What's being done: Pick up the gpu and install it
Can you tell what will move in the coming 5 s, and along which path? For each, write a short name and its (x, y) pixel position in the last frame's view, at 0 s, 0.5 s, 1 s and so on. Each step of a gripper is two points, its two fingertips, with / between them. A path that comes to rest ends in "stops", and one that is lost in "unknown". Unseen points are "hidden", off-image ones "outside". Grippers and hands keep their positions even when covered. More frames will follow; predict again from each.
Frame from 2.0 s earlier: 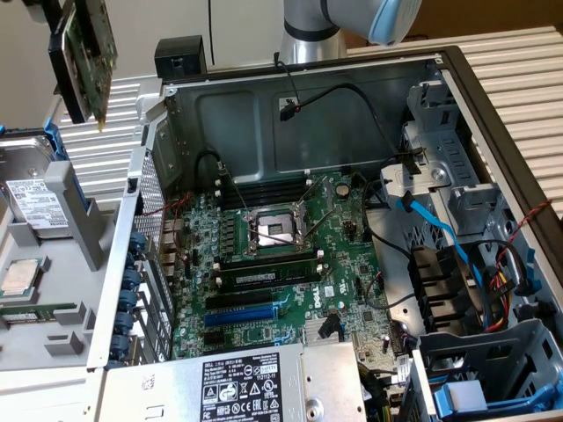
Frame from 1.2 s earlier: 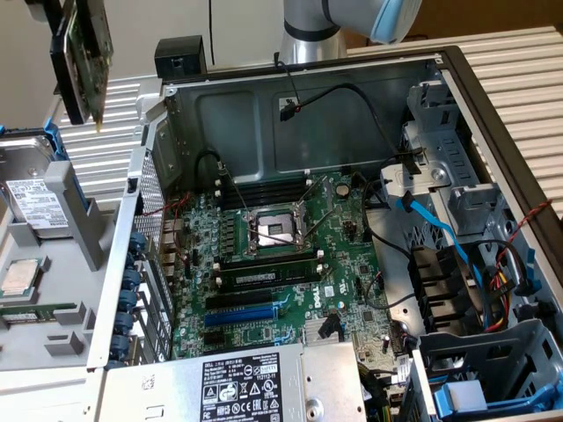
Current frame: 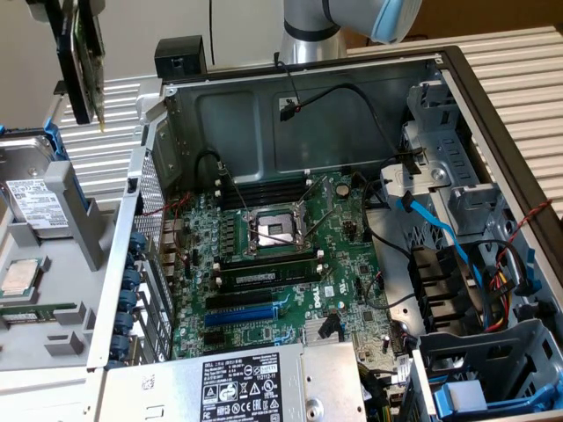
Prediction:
graphics card with black fan: (81, 51) (89, 50) (98, 50) (109, 50) (123, 50) (135, 51) (145, 51) (148, 50) (152, 49) (156, 48) (160, 48)
black two-finger gripper: (66, 58)/(97, 55) (75, 59)/(104, 54) (84, 60)/(113, 54) (96, 60)/(123, 54) (110, 61)/(136, 54) (122, 62)/(147, 55) (132, 63)/(156, 55) (136, 63)/(159, 55) (141, 63)/(163, 54) (147, 62)/(167, 53) (153, 61)/(172, 52)

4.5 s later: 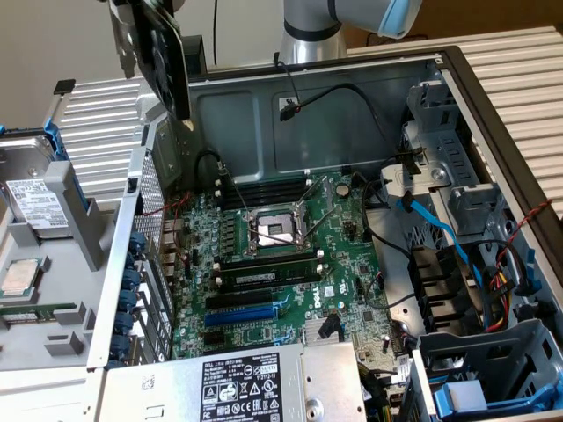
graphics card with black fan: (156, 48) (160, 48) (165, 48) (170, 48) (174, 47) (175, 48) (177, 48) (178, 49) (179, 49) (181, 50) (187, 50)
black two-finger gripper: (147, 62)/(167, 53) (153, 61)/(172, 52) (158, 60)/(176, 51) (164, 60)/(181, 51) (170, 59)/(186, 50) (173, 59)/(188, 50) (177, 59)/(190, 50) (181, 60)/(192, 50) (184, 60)/(195, 50) (188, 62)/(197, 51) (195, 62)/(203, 51)

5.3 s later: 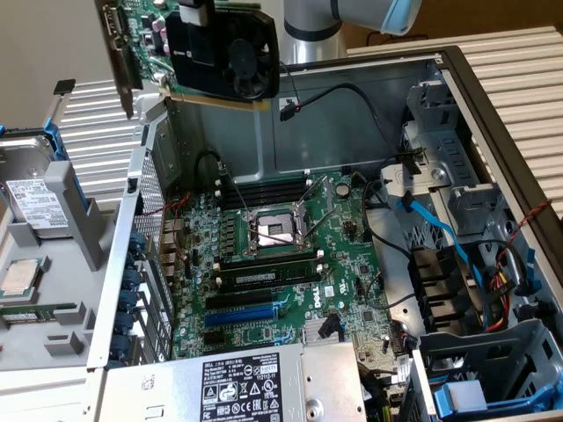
graphics card with black fan: (192, 49) (201, 49) (206, 48) (206, 48) (206, 48) (207, 49) (210, 52) (214, 55) (219, 62) (225, 72) (230, 81)
black two-finger gripper: (201, 62)/(208, 51) (213, 60)/(218, 50) (220, 60)/(224, 49) (220, 60)/(224, 49) (220, 60)/(224, 49) (222, 60)/(226, 50) (227, 61)/(231, 51) (233, 63)/(236, 53) (239, 70)/(241, 60) (245, 80)/(246, 69) (250, 90)/(252, 79)

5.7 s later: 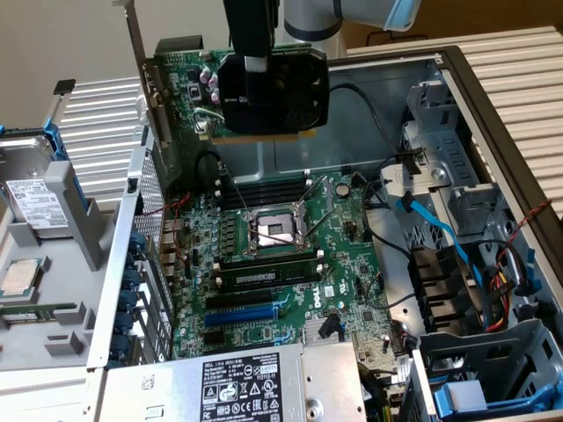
graphics card with black fan: (238, 95) (242, 109) (246, 124) (248, 134) (249, 136) (249, 139) (250, 142) (250, 148) (251, 158) (252, 169) (252, 180)
black two-finger gripper: (258, 105)/(259, 93) (261, 121)/(262, 109) (265, 136)/(265, 124) (268, 147)/(268, 135) (268, 151)/(268, 138) (268, 154)/(268, 142) (268, 157)/(268, 145) (269, 165)/(269, 152) (270, 175)/(270, 162) (270, 186)/(270, 173) (272, 196)/(271, 183)

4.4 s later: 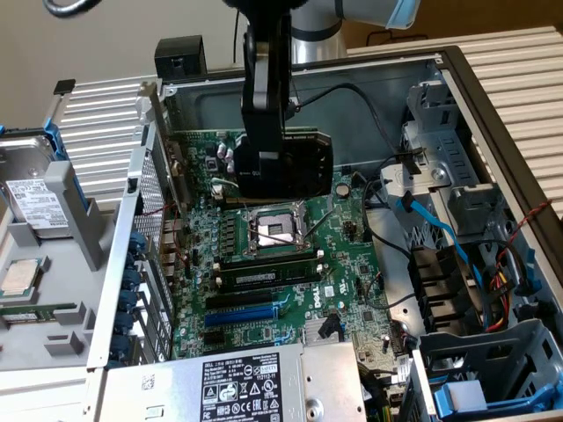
graphics card with black fan: (252, 167) (252, 178) (252, 185) (252, 186) (252, 186) (251, 186) (250, 186) (248, 187) (246, 188) stops
black two-finger gripper: (270, 184)/(270, 171) (272, 194)/(271, 181) (273, 201)/(272, 188) (273, 202)/(272, 189) (272, 202)/(271, 189) (272, 201)/(271, 188) (271, 202)/(270, 189) (270, 203)/(270, 189) stops

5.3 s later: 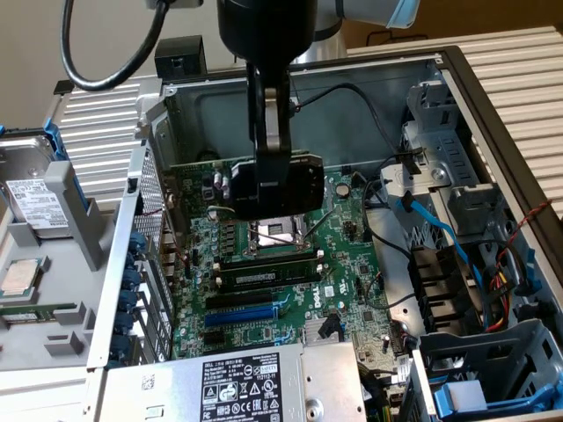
graphics card with black fan: (245, 194) (247, 202) (246, 210) (242, 218) (240, 224) (240, 229) (241, 238) (242, 246) (241, 254) (240, 261) (240, 268)
black two-finger gripper: (270, 208)/(269, 195) (271, 217)/(270, 203) (269, 225)/(268, 211) (265, 232)/(265, 219) (263, 239)/(262, 225) (264, 244)/(263, 230) (266, 253)/(265, 240) (266, 262)/(265, 249) (265, 268)/(264, 255) (264, 274)/(263, 261) (263, 281)/(263, 267)

